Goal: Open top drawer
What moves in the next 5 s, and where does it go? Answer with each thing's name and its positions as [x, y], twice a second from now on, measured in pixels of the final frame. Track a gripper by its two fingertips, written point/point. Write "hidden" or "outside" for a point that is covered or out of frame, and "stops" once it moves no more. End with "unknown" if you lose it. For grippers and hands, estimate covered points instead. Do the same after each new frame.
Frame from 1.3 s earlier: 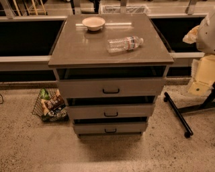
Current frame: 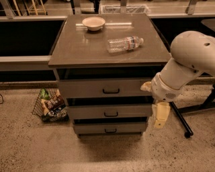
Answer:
grey drawer with black handle: [111, 82] [111, 82] [111, 82] [111, 82] [111, 82] [111, 82] [111, 83] [111, 86] stops
robot gripper: [141, 88]/[158, 127] [141, 86]/[157, 124] [138, 80]/[153, 113] [139, 75]/[150, 108] [140, 74]/[149, 105] [140, 76]/[146, 102] [140, 78]/[144, 99] [141, 86]/[143, 95] [141, 89]/[143, 95] [141, 89]/[143, 95] [141, 82]/[145, 98]

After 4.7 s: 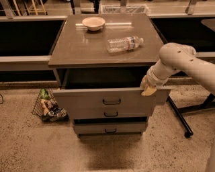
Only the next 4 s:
grey drawer with black handle: [112, 88] [112, 87] [112, 87] [112, 88] [113, 95] [113, 100] stops
robot gripper: [141, 89]/[143, 95] [140, 82]/[145, 102] [137, 82]/[146, 113] [136, 88]/[144, 114] [138, 100]/[143, 117] [140, 111]/[143, 121] [139, 113]/[143, 124] [139, 110]/[143, 122] [139, 101]/[143, 117]

